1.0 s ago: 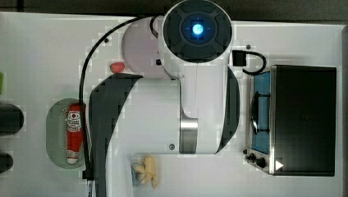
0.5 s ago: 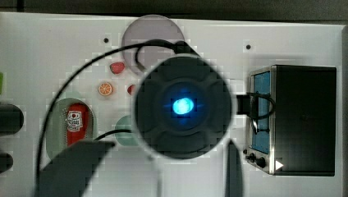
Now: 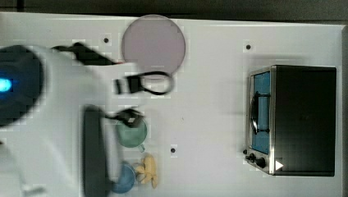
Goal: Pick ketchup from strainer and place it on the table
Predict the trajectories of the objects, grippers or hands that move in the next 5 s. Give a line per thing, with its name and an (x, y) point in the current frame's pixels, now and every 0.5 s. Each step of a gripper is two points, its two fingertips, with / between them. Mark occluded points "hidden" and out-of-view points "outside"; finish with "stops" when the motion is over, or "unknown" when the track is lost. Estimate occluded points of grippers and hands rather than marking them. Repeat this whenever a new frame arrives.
red ketchup bottle: hidden (76, 132) (76, 132) (76, 132) hidden hidden hidden (73, 131) (109, 105) (151, 87) (209, 97)
gripper: (128, 114)/(94, 96) (67, 133)/(34, 128) (57, 131)/(27, 130) (83, 134)/(57, 131) (87, 130)/(63, 129) (87, 122)/(65, 120) (82, 124)/(65, 122) (69, 126)/(50, 121) (67, 106)/(45, 101) (164, 73)/(143, 66) (237, 88)/(219, 78)

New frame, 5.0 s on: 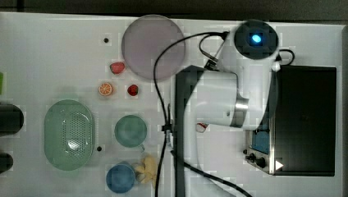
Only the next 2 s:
red ketchup bottle: (209, 97) hidden hidden (176, 123) (176, 123)
gripper: (235, 87)/(217, 77) (214, 101)/(198, 93) (191, 109)/(175, 104) (191, 114)/(169, 107) (200, 93)/(175, 84)

